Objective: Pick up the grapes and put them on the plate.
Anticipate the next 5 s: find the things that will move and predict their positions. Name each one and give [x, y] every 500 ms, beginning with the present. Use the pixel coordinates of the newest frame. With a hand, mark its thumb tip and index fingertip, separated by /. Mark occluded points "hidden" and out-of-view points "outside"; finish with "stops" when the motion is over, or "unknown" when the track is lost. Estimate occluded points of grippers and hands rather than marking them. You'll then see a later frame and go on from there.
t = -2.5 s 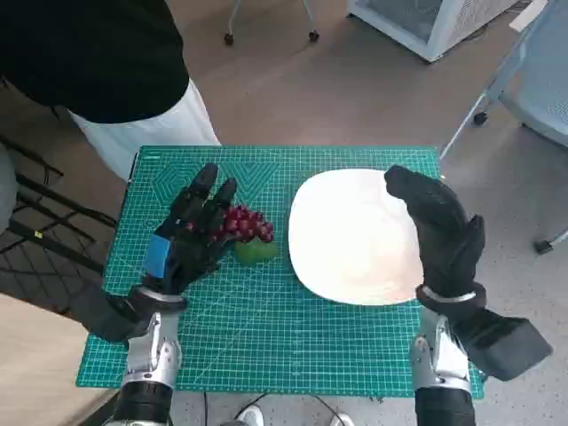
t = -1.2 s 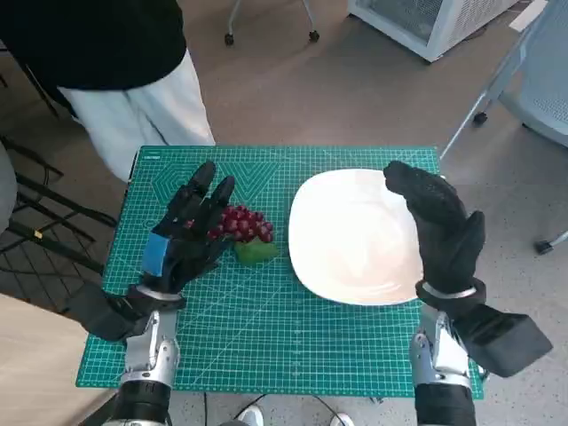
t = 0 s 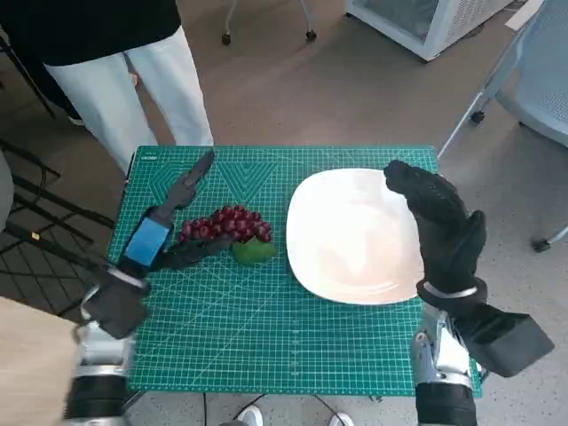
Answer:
left black-gloved robot hand: [230, 241]/[211, 154] [229, 257]/[229, 160] [239, 262]/[246, 167] [240, 258]/[256, 168] [240, 254]/[260, 178] [243, 257]/[257, 193] [245, 258]/[257, 197] [244, 253]/[256, 193] [243, 245]/[255, 200] [242, 243]/[253, 204] [242, 242]/[253, 205]
human hand: outside [151, 24]/[165, 31] [161, 23]/[173, 33] [159, 34]/[167, 46] [168, 46]/[178, 59] [181, 65]/[190, 79] [192, 71]/[200, 83] [200, 72]/[209, 83] [203, 75]/[211, 87] stops

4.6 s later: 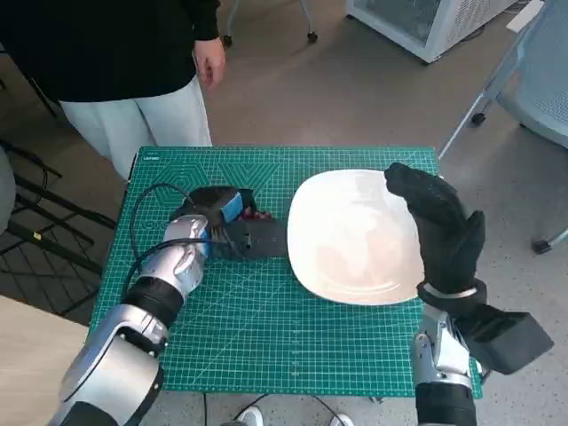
red grape bunch with green leaf: [237, 230] [236, 230] [232, 228] [225, 220] [216, 209] [210, 207] [237, 210] [304, 205] [358, 206] [375, 206] [383, 206]
left black-gloved robot hand: [242, 242]/[253, 205] [242, 242]/[253, 205] [237, 240]/[248, 203] [230, 234]/[245, 195] [220, 227]/[239, 183] [213, 228]/[235, 178] [240, 231]/[261, 181] [306, 225]/[325, 176] [360, 224]/[382, 181] [376, 223]/[400, 182] [383, 223]/[408, 182]
right black-gloved robot hand: [478, 213]/[394, 166] [477, 212]/[394, 165] [478, 210]/[394, 163] [478, 208]/[393, 161] [476, 206]/[391, 158] [475, 206]/[390, 159] [483, 206]/[396, 159] [499, 209]/[411, 158] [532, 219]/[440, 159] [541, 226]/[451, 162] [545, 233]/[456, 165]

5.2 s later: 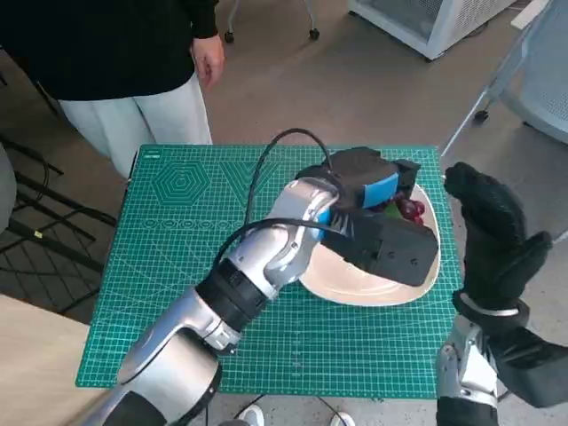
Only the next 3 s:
red grape bunch with green leaf: [386, 206] [370, 226] [354, 242] stops
left black-gloved robot hand: [386, 223]/[412, 182] [381, 231]/[412, 181] [370, 235]/[409, 176] [329, 211]/[349, 137] [287, 186]/[269, 100] [261, 196]/[237, 113] [235, 205]/[204, 125]
right black-gloved robot hand: [546, 235]/[458, 166] [538, 233]/[454, 167] [532, 230]/[449, 167] [527, 226]/[444, 164] [519, 222]/[435, 162] [507, 216]/[423, 160] [495, 210]/[411, 158]

